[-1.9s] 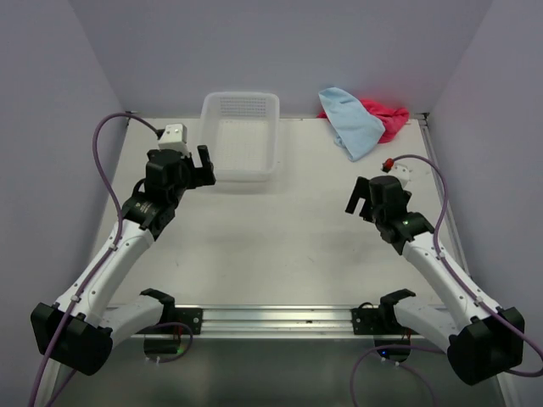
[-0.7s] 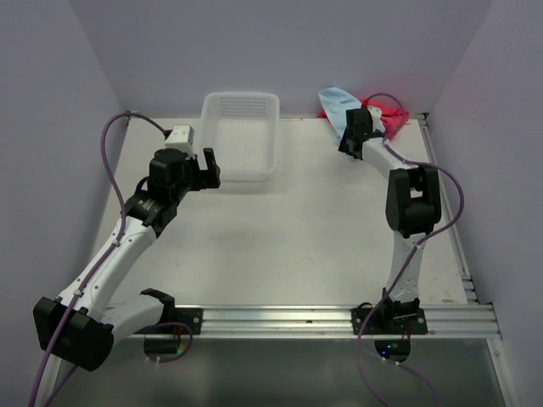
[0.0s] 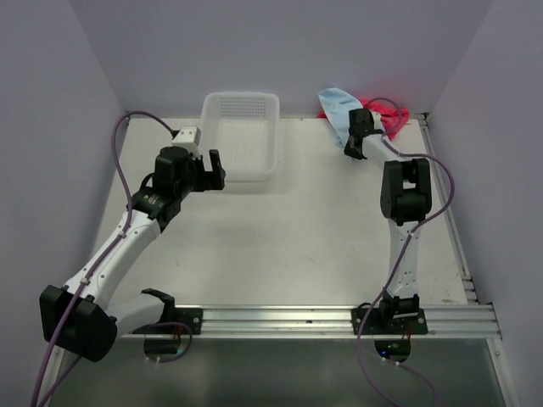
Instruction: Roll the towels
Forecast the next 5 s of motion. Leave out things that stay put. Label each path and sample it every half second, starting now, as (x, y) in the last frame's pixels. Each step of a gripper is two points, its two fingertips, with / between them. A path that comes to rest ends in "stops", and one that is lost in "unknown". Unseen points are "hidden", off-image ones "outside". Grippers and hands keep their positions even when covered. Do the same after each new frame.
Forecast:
light blue towel: (351, 124) (344, 130) (324, 214) (325, 229) (326, 229) (327, 229) (327, 229) (313, 236) (301, 241) (302, 238) (303, 236)
robot's left gripper: (194, 172)/(224, 173) (191, 168)/(221, 168) (196, 167)/(225, 168) (238, 198)/(263, 207) (282, 232)/(302, 250) (309, 236)/(320, 247) (313, 244)/(313, 244) (262, 223)/(262, 223) (224, 234)/(224, 234) (210, 232)/(210, 232) (201, 228)/(201, 228)
robot's right gripper: (354, 155)/(355, 156) (345, 128)/(346, 128) (347, 188)/(348, 188) (349, 226)/(350, 226) (352, 232)/(353, 232) (354, 235)/(355, 235) (354, 236)/(356, 237) (345, 233)/(347, 234) (347, 236)/(347, 236) (356, 212)/(356, 212) (366, 190)/(366, 190)

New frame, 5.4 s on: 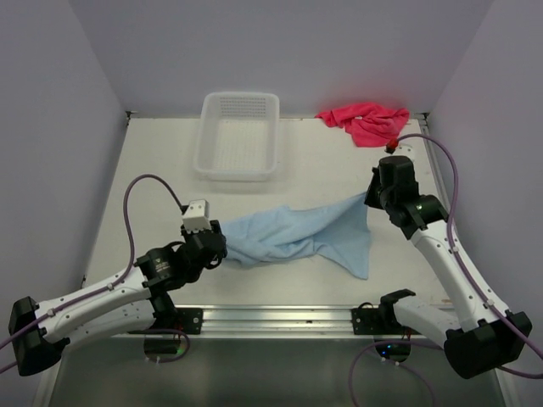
light blue towel: (303, 235) (296, 238) (289, 240) (288, 240) (288, 240) (288, 240) (287, 236) (288, 223) (294, 209) (290, 218) (283, 223)
robot's left gripper: (210, 238)/(224, 237) (205, 248)/(229, 242) (189, 232)/(204, 224) (191, 233)/(203, 227) (188, 231)/(198, 226) (193, 229)/(198, 226) (198, 227)/(198, 227) (188, 179)/(188, 179) (169, 170)/(169, 170) (179, 222)/(186, 217) (190, 216)/(201, 211)
robot's right gripper: (371, 193)/(371, 193) (370, 200)/(370, 200) (369, 209)/(369, 209) (367, 208)/(367, 208) (366, 208)/(366, 208) (366, 208)/(366, 208) (366, 208)/(366, 208) (376, 181)/(376, 181) (389, 169)/(389, 169) (390, 187)/(390, 187) (384, 192)/(384, 192)

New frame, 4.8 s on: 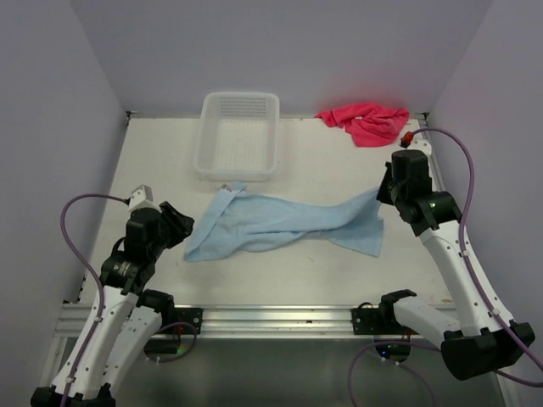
light blue towel: (283, 223) (283, 224) (283, 225) (284, 227) (285, 233) (283, 240) (283, 240) (283, 240) (283, 240) (282, 239) (281, 236)
robot's left gripper: (181, 226)/(192, 220) (214, 195)/(225, 193) (219, 205)/(227, 204) (218, 218)/(223, 217) (226, 241)/(229, 239) (218, 212)/(232, 209) (229, 206)/(238, 206) (230, 211)/(240, 211) (229, 212)/(237, 212) (228, 211)/(231, 211) (220, 202)/(220, 202)
robot's right gripper: (386, 189)/(386, 189) (379, 198)/(379, 198) (374, 201)/(374, 201) (369, 201)/(369, 201) (369, 205)/(369, 205) stops

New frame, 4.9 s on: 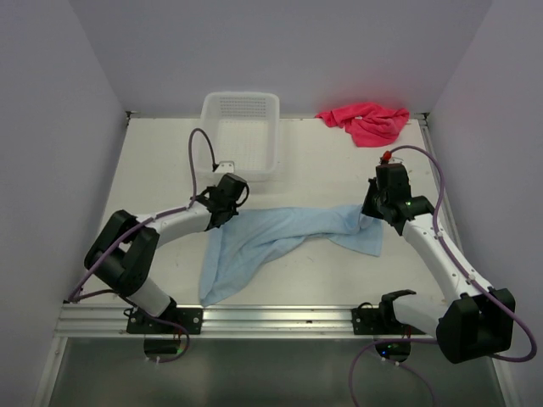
light blue towel: (281, 238) (280, 229) (284, 209) (285, 214) (285, 224) (284, 225) (283, 216) (284, 212) (284, 214) (282, 220) (282, 226)
robot's left gripper: (224, 206)/(224, 206) (201, 183)/(201, 183) (171, 166)/(171, 166) (161, 168)/(161, 168) (152, 175)/(152, 175) (158, 174)/(158, 174) (175, 165)/(175, 165) (175, 163)/(175, 163) (177, 170)/(177, 170) (175, 174)/(175, 174) (176, 186)/(176, 186)
robot's right gripper: (366, 207)/(366, 207) (380, 186)/(380, 186) (406, 173)/(406, 173) (423, 168)/(423, 168) (430, 180)/(430, 180) (426, 192)/(426, 192) (397, 170)/(397, 170) (393, 163)/(393, 163) (390, 173)/(390, 173) (394, 185)/(394, 185) (399, 204)/(399, 204)

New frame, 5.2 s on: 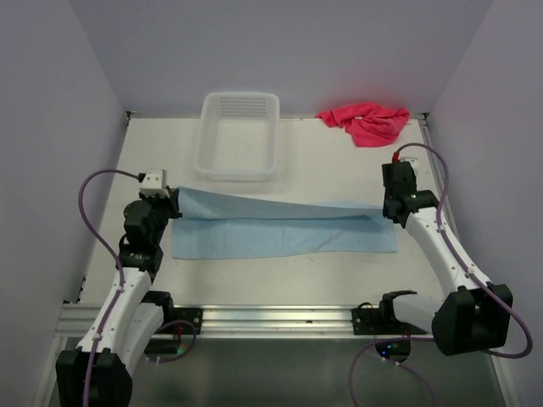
robot's left gripper: (176, 189)/(176, 189) (175, 192)/(175, 192) (179, 194)/(179, 194) (186, 196)/(187, 196) (186, 202)/(187, 202) (186, 203)/(190, 205) (177, 198)/(186, 200) (161, 183)/(182, 180) (148, 183)/(171, 178) stops
robot's right gripper: (399, 212)/(399, 212) (402, 217)/(402, 217) (398, 218)/(405, 219) (391, 217)/(398, 219) (387, 217)/(394, 219) (385, 216)/(392, 217) (374, 213)/(382, 215) (283, 201)/(291, 198) (230, 216)/(237, 211) (231, 218)/(231, 218) (228, 240)/(228, 240)

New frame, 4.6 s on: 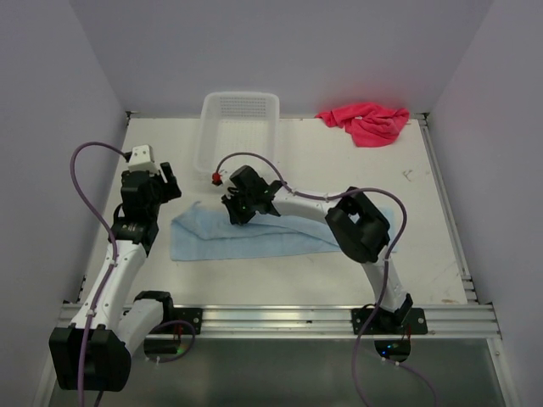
robot's left gripper: (152, 182)/(174, 178) (151, 183)/(173, 178) (151, 184)/(173, 178) (153, 184)/(175, 179) (157, 184)/(179, 180) (160, 184)/(182, 180) (160, 184)/(182, 180) (161, 184)/(183, 180) stops
robot's right gripper: (232, 222)/(232, 222) (227, 245)/(227, 245) (228, 250)/(231, 244) (223, 208)/(230, 204) (217, 211)/(226, 204) (220, 207)/(221, 207) (217, 206)/(222, 202) (216, 196)/(224, 192) (211, 199)/(219, 194) (214, 206)/(220, 202) (219, 206)/(219, 205)

